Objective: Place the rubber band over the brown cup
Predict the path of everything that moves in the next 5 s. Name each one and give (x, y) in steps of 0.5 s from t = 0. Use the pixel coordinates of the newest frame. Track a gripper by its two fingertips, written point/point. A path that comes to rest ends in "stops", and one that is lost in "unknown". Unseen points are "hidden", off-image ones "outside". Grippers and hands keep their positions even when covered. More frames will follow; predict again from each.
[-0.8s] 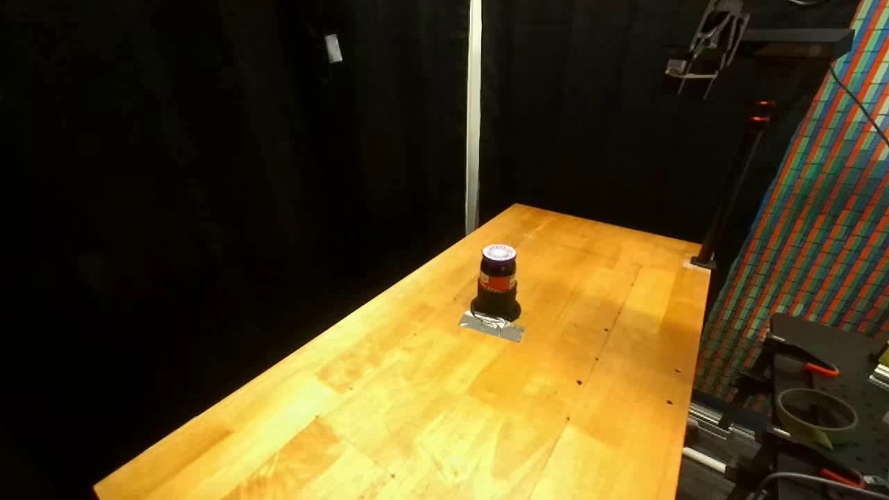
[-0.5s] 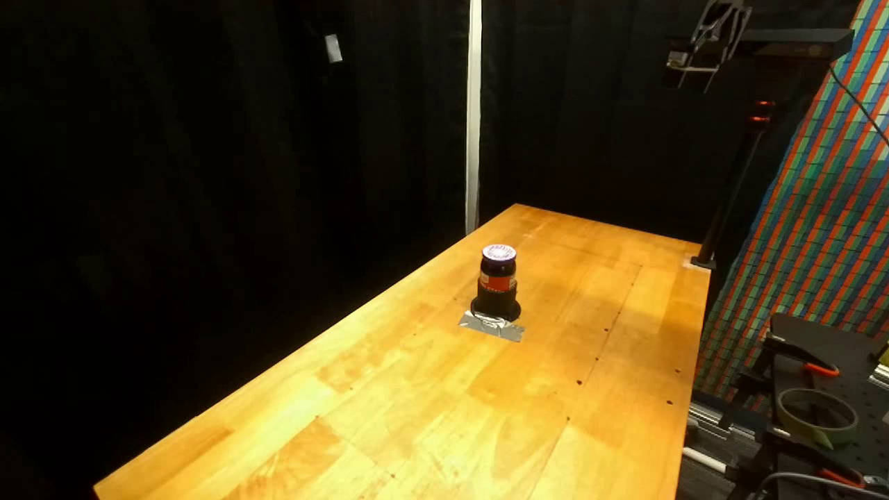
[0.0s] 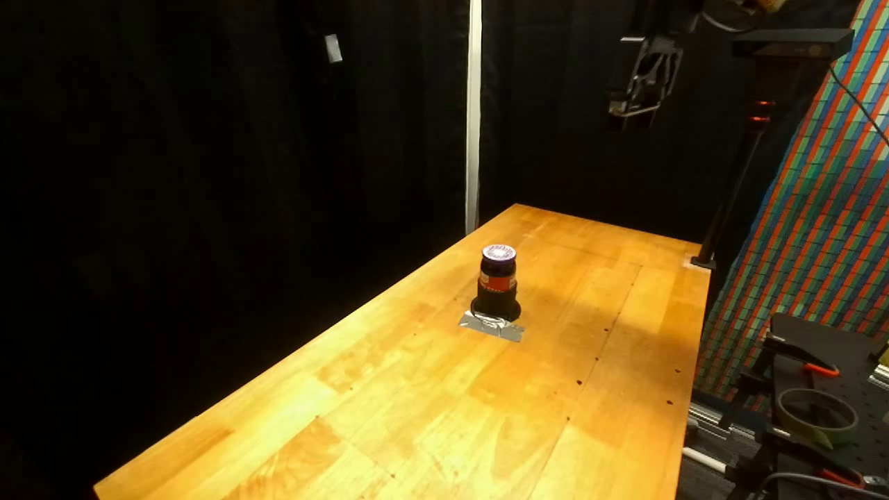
thin rubber band: (632, 112) (530, 192) (490, 237) (482, 249) (489, 259) (503, 257) (506, 263) (508, 269) (506, 267) stops
gripper: (643, 125)/(617, 129) (540, 195)/(516, 211) (499, 240)/(475, 256) (495, 248)/(471, 265) (501, 258)/(478, 275) (520, 258)/(495, 273) (532, 272)/(507, 284) (531, 284)/(521, 289) (532, 281)/(529, 283) (529, 271)/(526, 272) (529, 256)/(526, 257)

